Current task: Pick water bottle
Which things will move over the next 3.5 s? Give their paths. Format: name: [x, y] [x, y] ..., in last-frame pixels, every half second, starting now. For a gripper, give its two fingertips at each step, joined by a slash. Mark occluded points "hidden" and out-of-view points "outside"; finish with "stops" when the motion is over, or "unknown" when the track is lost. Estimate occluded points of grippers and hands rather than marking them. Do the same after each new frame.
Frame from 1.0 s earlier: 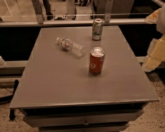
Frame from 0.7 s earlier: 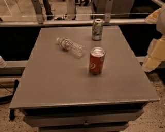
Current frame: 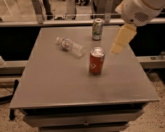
clear plastic water bottle: [71, 47] [71, 47] [71, 47] [71, 47] [71, 47] [71, 47] [70, 47] [67, 41]
robot gripper with yellow fingers: [112, 54]/[116, 10] [87, 50]/[95, 12] [70, 49]/[79, 18] [65, 50]/[75, 24] [63, 53]/[73, 30] [63, 55]/[73, 36] [65, 56]/[73, 44] [64, 48]/[71, 37]

